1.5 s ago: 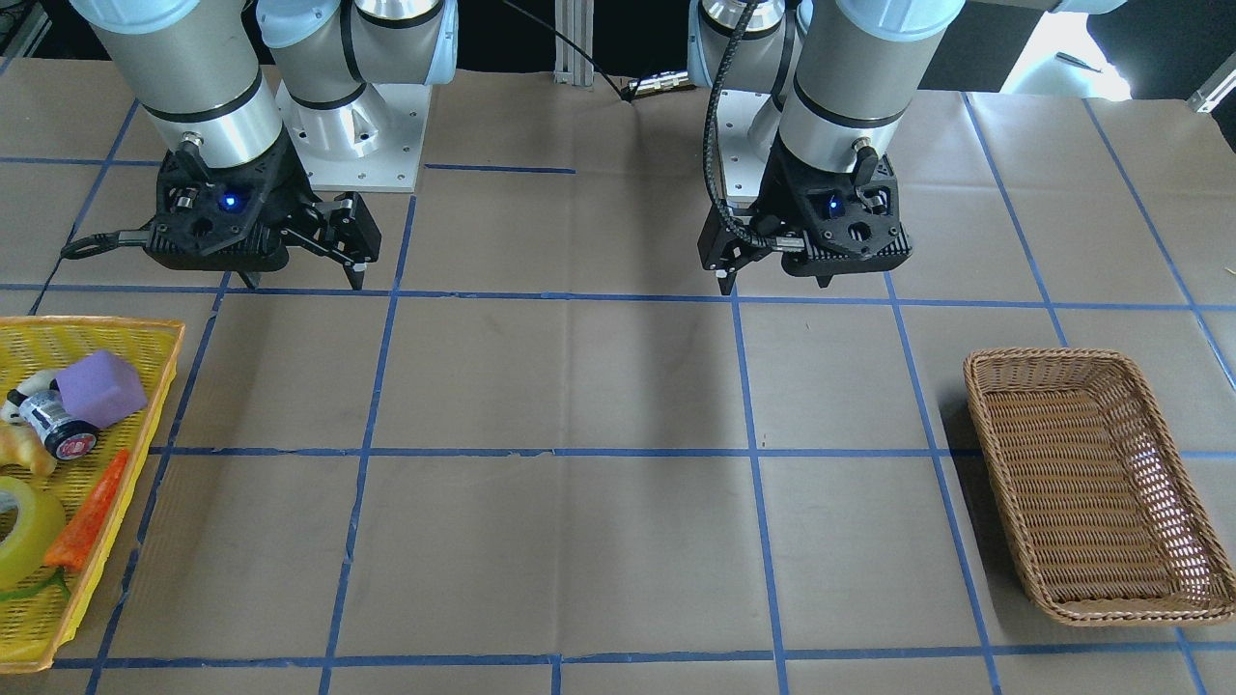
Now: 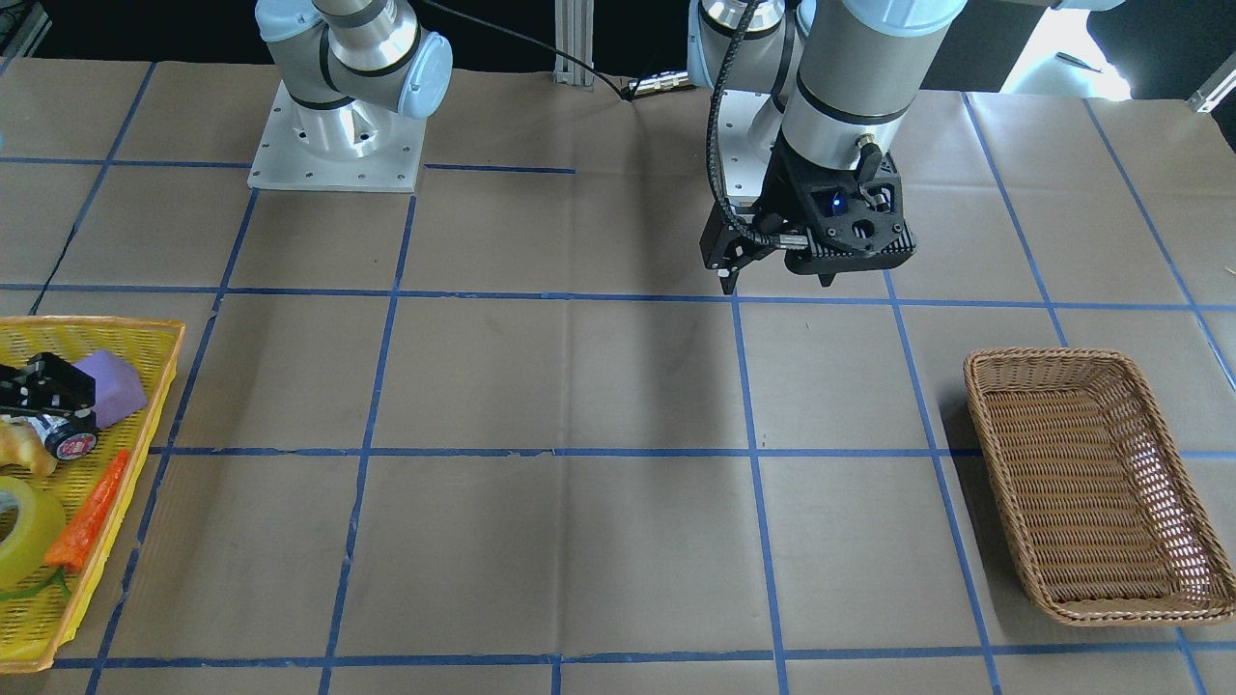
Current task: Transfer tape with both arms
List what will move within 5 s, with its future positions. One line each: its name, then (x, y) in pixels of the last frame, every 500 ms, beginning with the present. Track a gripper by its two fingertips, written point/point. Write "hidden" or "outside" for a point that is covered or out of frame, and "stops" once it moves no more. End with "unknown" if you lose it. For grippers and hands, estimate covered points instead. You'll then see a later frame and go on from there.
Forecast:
yellow tape roll: (12, 533) (12, 533) (12, 533) (12, 533) (12, 533) (10, 535) (5, 527) (35, 505) (234, 452) (436, 414) (567, 383)
robot's right gripper: (91, 424)/outside (65, 498)/outside (64, 511)/outside (67, 510)/outside (67, 510)/outside (67, 510)/outside (42, 515)/(22, 523) (58, 470)/(37, 475) (275, 427)/(256, 431) (505, 379)/(489, 381) (593, 348)/(570, 350)

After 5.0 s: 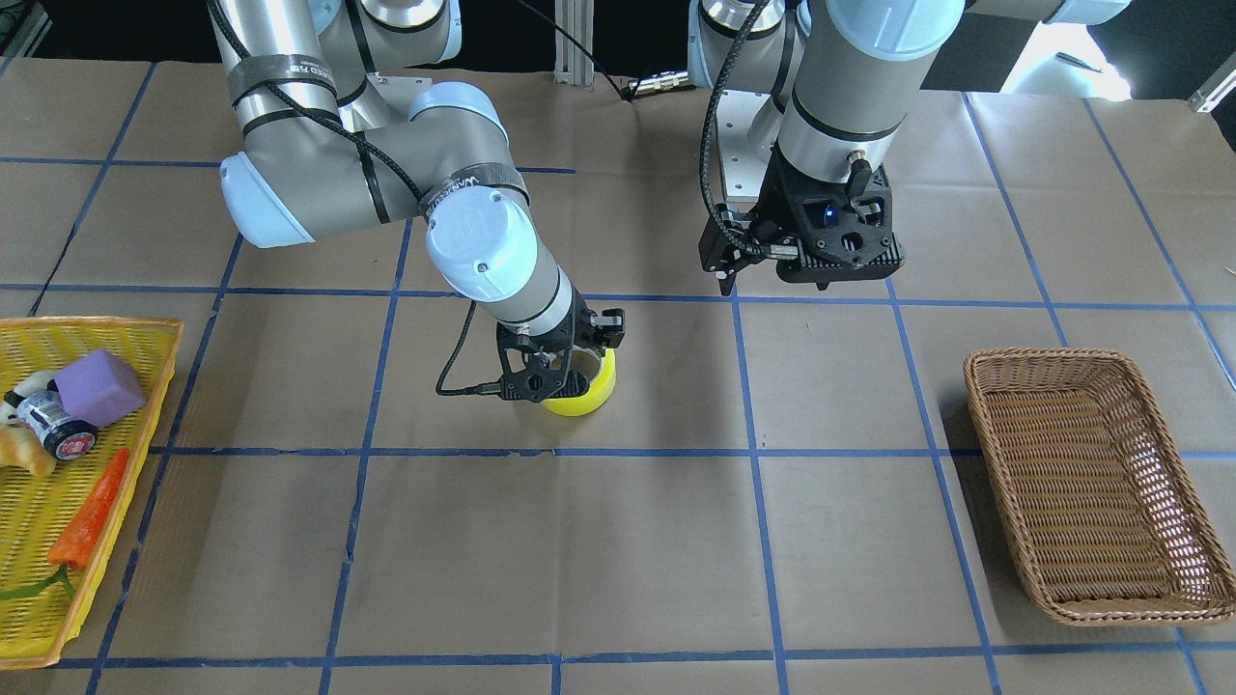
yellow tape roll: (577, 380) (580, 381) (582, 382) (583, 382) (583, 382) (603, 394) (641, 408) (870, 424) (1044, 441) (1087, 465) (1095, 469)
robot's left gripper: (814, 284)/(727, 288) (789, 290)/(708, 292) (720, 304)/(648, 307) (672, 334)/(609, 335) (652, 364)/(593, 368) (632, 376)/(610, 378) (681, 409)/(665, 410) (889, 454)/(871, 454) (1131, 441)/(1111, 438) (1175, 445)/(1129, 437) (1158, 406)/(1077, 389)
robot's right gripper: (593, 350)/(564, 351) (492, 392)/(413, 393) (352, 351)/(263, 347) (321, 313)/(228, 308) (315, 307)/(221, 301) (314, 307)/(219, 300) (315, 305)/(221, 297) (344, 294)/(250, 291) (393, 293)/(300, 293) (356, 300)/(261, 300) (352, 301)/(257, 301)

